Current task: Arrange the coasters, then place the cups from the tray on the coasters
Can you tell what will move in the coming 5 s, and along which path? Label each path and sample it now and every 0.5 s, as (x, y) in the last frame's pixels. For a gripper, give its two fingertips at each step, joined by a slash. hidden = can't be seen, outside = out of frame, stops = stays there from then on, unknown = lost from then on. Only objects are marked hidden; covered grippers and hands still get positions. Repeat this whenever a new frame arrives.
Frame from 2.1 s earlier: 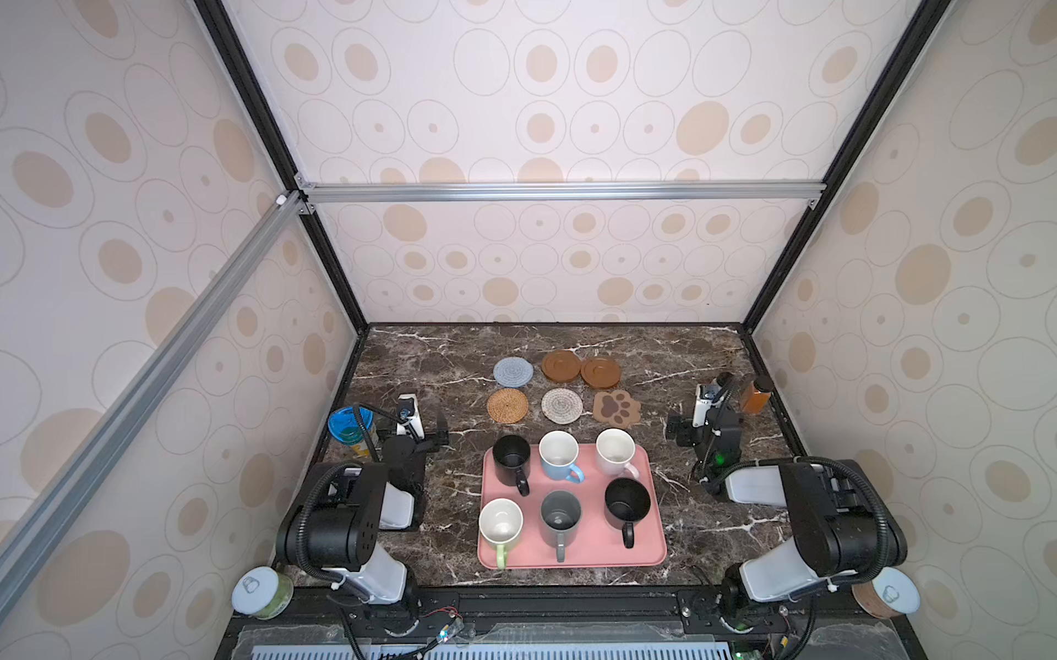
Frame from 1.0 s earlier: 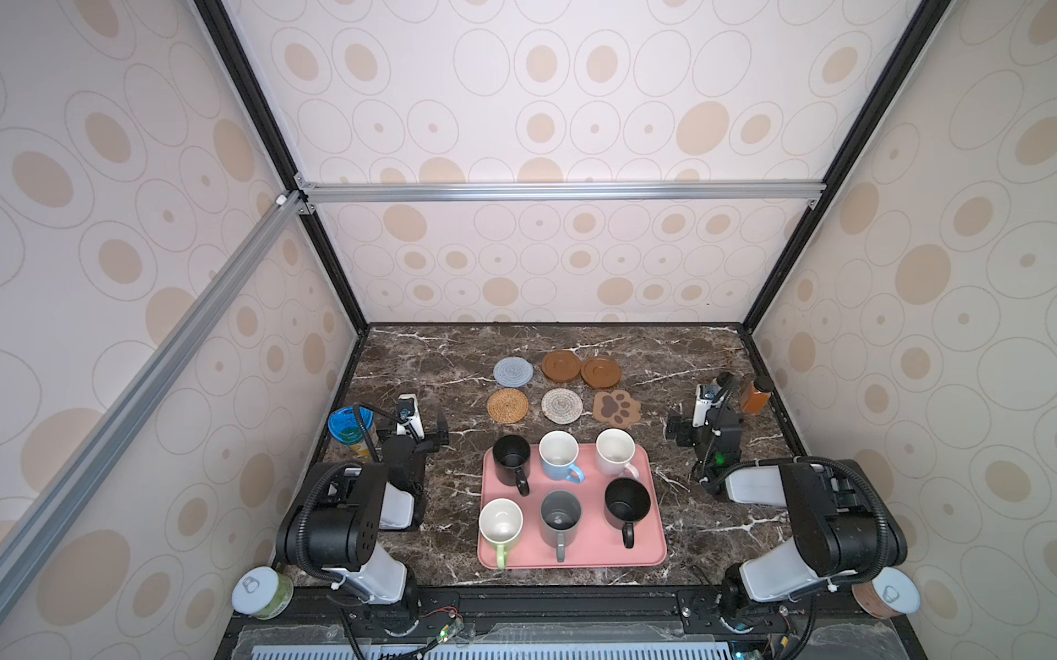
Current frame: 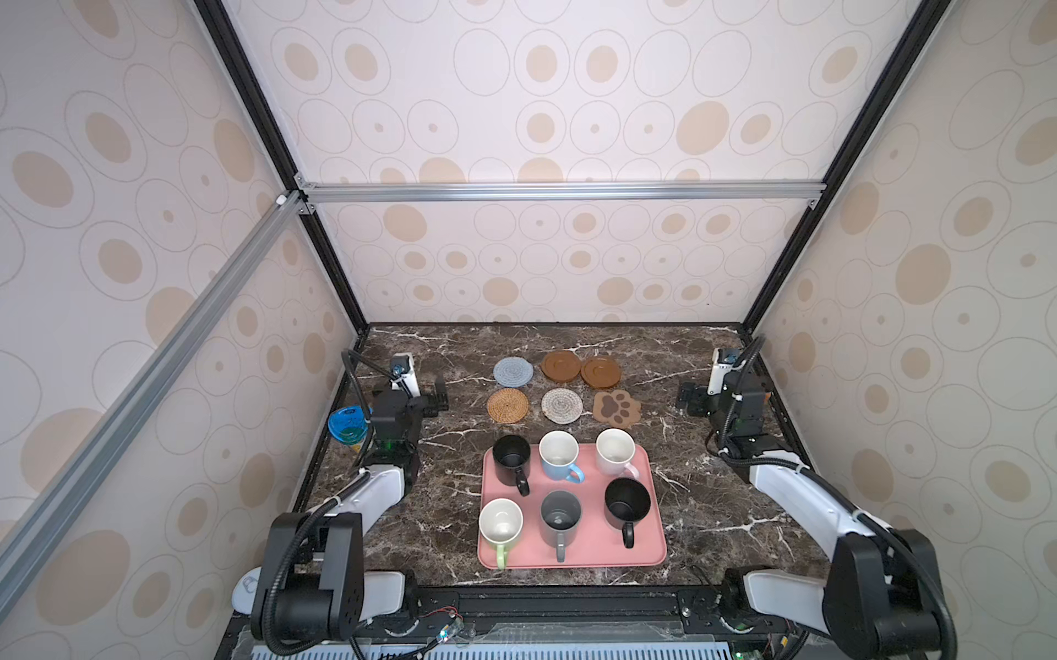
tan woven coaster: (507, 406) (507, 406) (507, 407) (502, 407) (476, 402) (459, 396) stops
robot's left gripper: (398, 375)/(442, 374) (463, 387)/(500, 386) (512, 396)/(545, 396) (513, 404)/(546, 403) (481, 398)/(515, 393) (462, 389)/(496, 384) (458, 386)/(492, 381) (456, 385)/(490, 379) (456, 385)/(490, 380) (468, 380)/(502, 374) (504, 370)/(537, 367)
robot's right gripper: (685, 377)/(729, 380) (665, 403)/(703, 415) (651, 424)/(687, 434) (649, 431)/(685, 440) stops

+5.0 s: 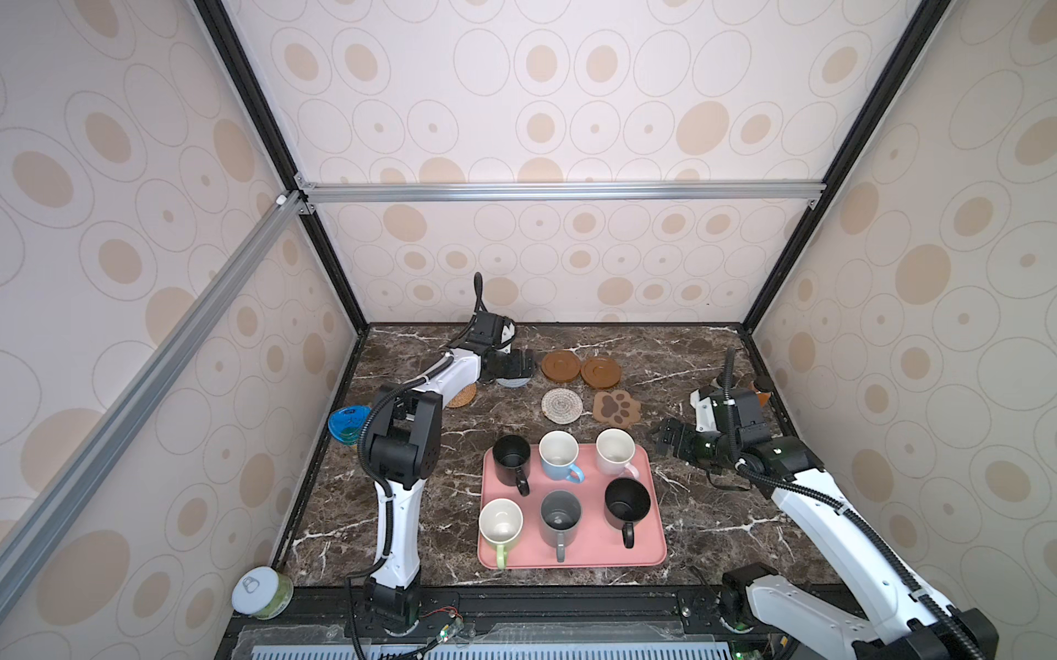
blue-grey round coaster: (514, 371) (514, 371) (514, 371) (514, 371) (513, 372) (512, 373) (508, 383) (506, 389) stops
robot's left gripper: (504, 370)/(537, 367) (519, 365)/(551, 361) (527, 368)/(558, 362) (529, 367)/(561, 362) (525, 351)/(558, 346) (520, 364)/(553, 361) (516, 374)/(549, 371) (513, 382)/(546, 379) (512, 382)/(546, 380) (511, 382)/(545, 379) (512, 366)/(546, 363)

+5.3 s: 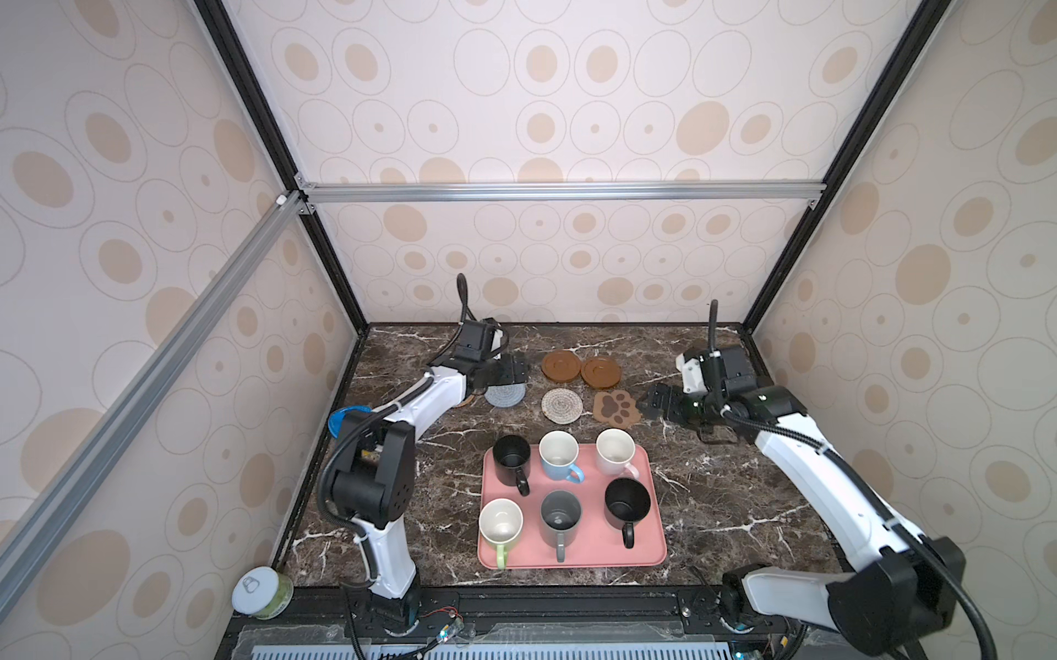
robot's left gripper: (492, 372)/(528, 367) (453, 395)/(490, 385) (449, 406)/(485, 394) (451, 413)/(486, 399) stops
robot's right gripper: (638, 402)/(674, 412) (574, 376)/(604, 384) (540, 390)/(569, 396) (534, 393)/(561, 401) (531, 391)/(558, 400) (526, 379)/(552, 391) stops

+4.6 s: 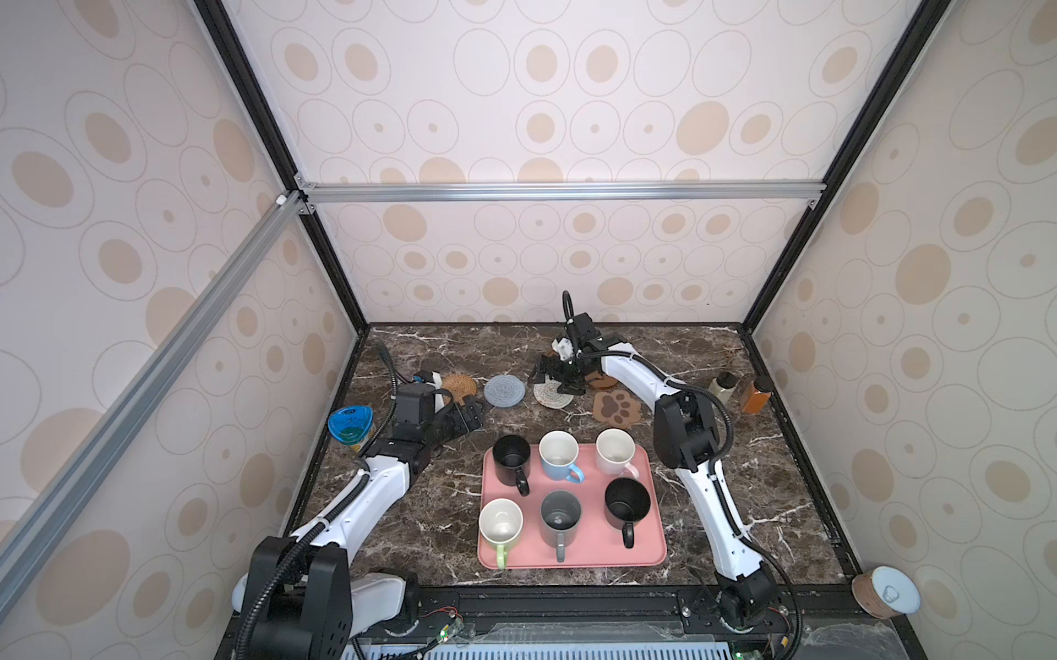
brown wooden coaster: hidden hidden (561, 361) (561, 361) (561, 361) (561, 363) (573, 369) (593, 375) (611, 378) stops
brown wooden coaster: (600, 373) (600, 373) (600, 373) (600, 373) (600, 373) (601, 373) (614, 376) (636, 380) (652, 381) (652, 381) hidden
robot's right gripper: (530, 378)/(557, 387) (532, 376)/(559, 386) (531, 374)/(557, 386) (530, 357)/(554, 370) (546, 334)/(565, 352) (549, 340)/(567, 359) (565, 348)/(587, 366) (588, 355)/(613, 372) (593, 365)/(619, 381) (563, 352)/(584, 367) (533, 381)/(554, 394)

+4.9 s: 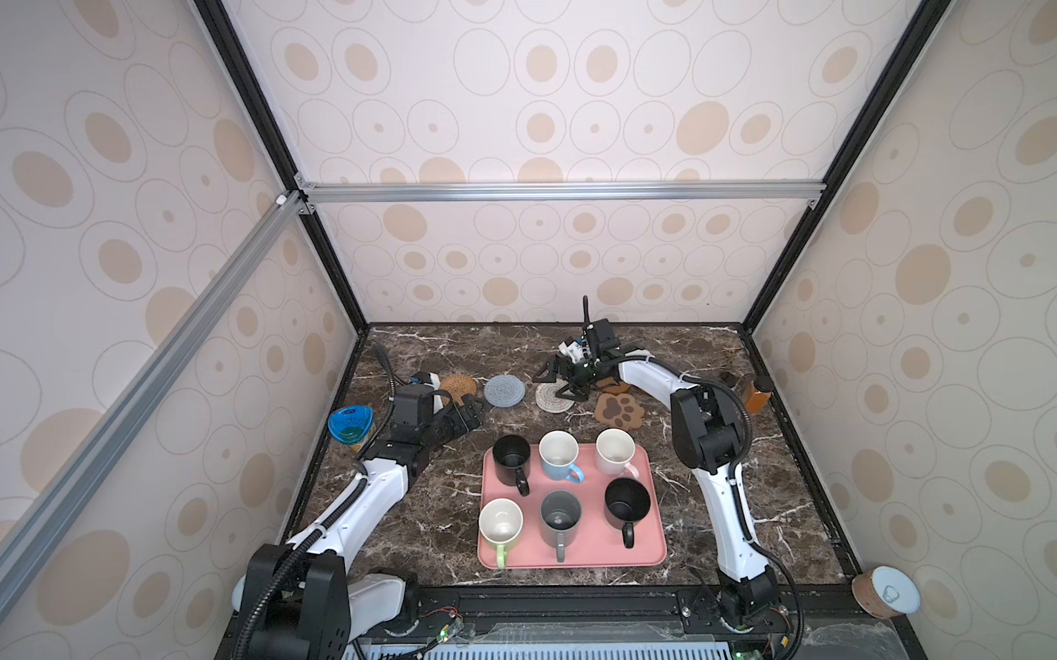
paw-shaped cork coaster: (619, 411) (619, 411) (619, 411) (619, 411) (619, 411) (620, 411) (622, 411) (630, 413) (647, 413) stops
robot's right gripper: (534, 378)/(555, 391) (530, 375)/(551, 390) (530, 374)/(550, 389) (529, 366)/(549, 382) (570, 353)/(595, 364) (588, 390)/(619, 398) (587, 406)/(622, 404) (603, 409)/(639, 404) (631, 421)/(668, 421) (614, 402)/(650, 407) (582, 362)/(610, 372)

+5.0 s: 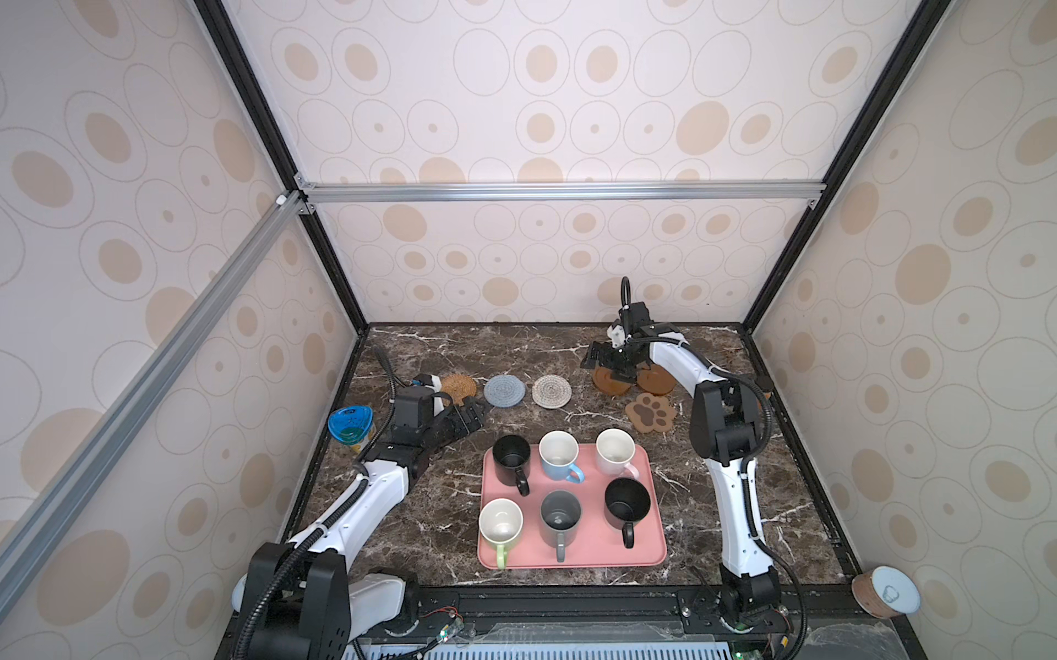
brown wooden coaster: (611, 378) (611, 380) (602, 382) (596, 388) stops
robot's right gripper: (582, 362)/(610, 372) (576, 366)/(602, 375) (569, 382)/(596, 388) (568, 386)/(595, 391) (572, 394)/(600, 401) (567, 381)/(595, 390) (566, 378)/(595, 388) (573, 376)/(603, 385) (578, 375)/(607, 386) (617, 356)/(647, 370) (617, 361)/(647, 373)

